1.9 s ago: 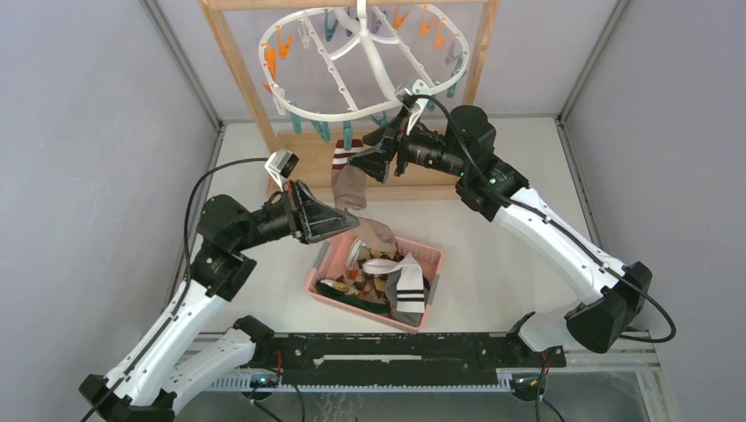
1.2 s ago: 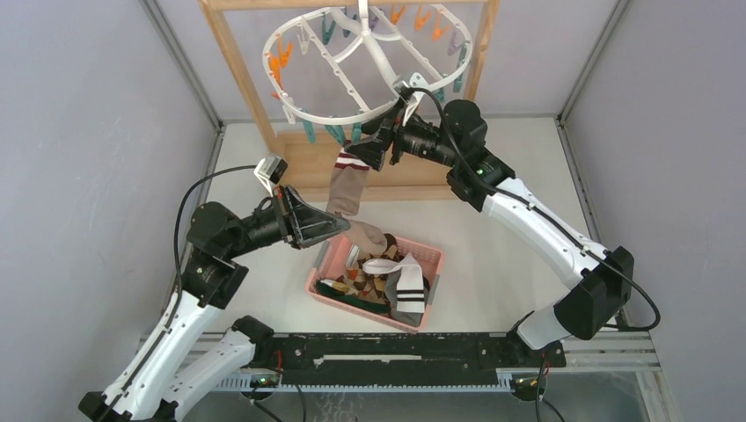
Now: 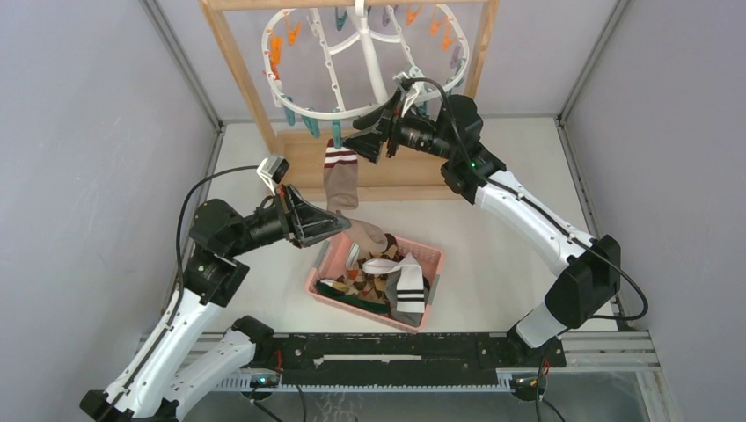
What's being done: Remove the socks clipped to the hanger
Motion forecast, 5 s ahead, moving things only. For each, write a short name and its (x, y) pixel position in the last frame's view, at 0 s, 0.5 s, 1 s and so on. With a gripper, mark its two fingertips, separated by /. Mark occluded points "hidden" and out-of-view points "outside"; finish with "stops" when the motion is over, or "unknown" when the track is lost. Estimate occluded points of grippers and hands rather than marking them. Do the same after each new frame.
brown sock with striped cuff: (349, 197) (354, 196) (371, 187) (374, 187) (367, 187) (359, 190) (353, 197) (350, 200) (348, 203) stops
white round clip hanger: (365, 58) (363, 57) (352, 66) (353, 66) (351, 63) (350, 62) (356, 61) (352, 60) stops
robot's left gripper: (351, 222)/(351, 222) (354, 222)/(354, 222) (366, 215)/(366, 215) (368, 210)/(368, 210) (369, 210)/(369, 210) (368, 211)/(368, 211) (355, 222)/(355, 222) (354, 226)/(354, 226) (350, 233)/(350, 233) stops
robot's right gripper: (342, 139)/(353, 123) (358, 128)/(373, 115) (386, 114)/(402, 100) (395, 128)/(406, 111) (377, 142)/(386, 126) (352, 148)/(360, 132) (345, 144)/(353, 127) (335, 142)/(342, 124) (330, 145)/(338, 128) (329, 139)/(336, 123) (332, 135)/(340, 121)

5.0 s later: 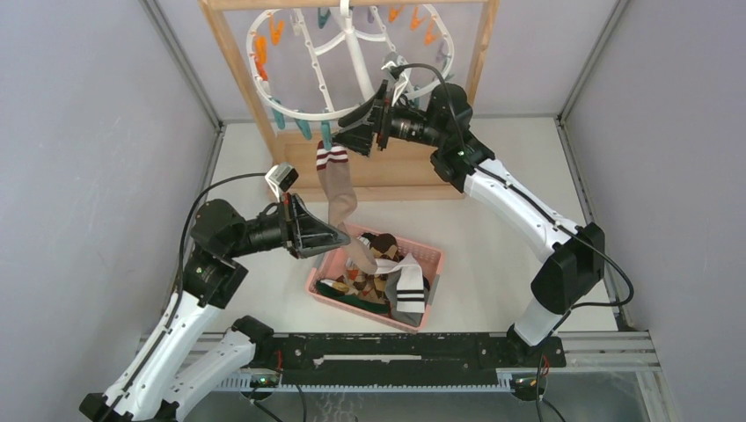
brown sock with striped cuff: (343, 205) (354, 206) (356, 206) (358, 203) (361, 226) (365, 240) (352, 255) (353, 254) (354, 264) (352, 272) (351, 274)
white round clip hanger: (350, 56) (349, 63) (346, 63) (341, 64) (337, 64) stops
robot's left gripper: (350, 238)/(350, 238) (355, 235)/(355, 235) (357, 236)/(357, 236) (359, 236)/(359, 236) (361, 235)/(361, 235) (361, 234)/(361, 234) (363, 231)/(363, 231) (367, 237)/(367, 237) (359, 266)/(360, 265) (340, 281)/(364, 270) (333, 268)/(358, 258)
robot's right gripper: (332, 135)/(340, 120) (340, 146)/(351, 133) (341, 137)/(352, 124) (341, 130)/(352, 117) (343, 124)/(345, 122) (341, 127)/(344, 122) (359, 131)/(371, 118) (398, 164)/(414, 152) (420, 198)/(437, 183) (411, 244)/(432, 232) (407, 293)/(427, 279)

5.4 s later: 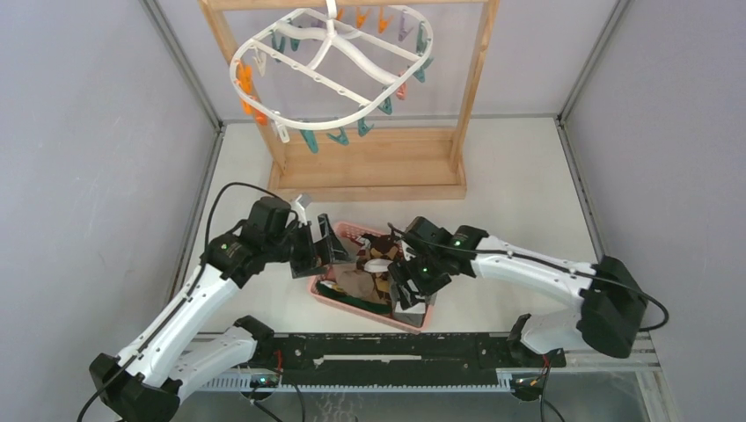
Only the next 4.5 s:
brown sock with striped cuff: (351, 275) (355, 272) (354, 253) (352, 241) stops
pink basket of socks: (378, 277) (381, 275) (378, 252) (382, 242) stops
robot's left gripper: (327, 270)/(352, 260) (324, 277)/(349, 266) (322, 278)/(347, 267) (322, 277)/(348, 266) (324, 262)/(349, 251) (310, 235)/(338, 227) (270, 223)/(301, 215) (241, 219)/(273, 212) (235, 218)/(266, 211) (240, 209)/(271, 204)
robot's right gripper: (404, 307)/(424, 294) (400, 286)/(421, 276) (390, 250)/(411, 243) (392, 238)/(415, 233) (390, 215)/(415, 206) (447, 201)/(478, 194) (493, 204)/(527, 208) (503, 206)/(534, 214) (499, 200)/(529, 207) (489, 205)/(519, 208)

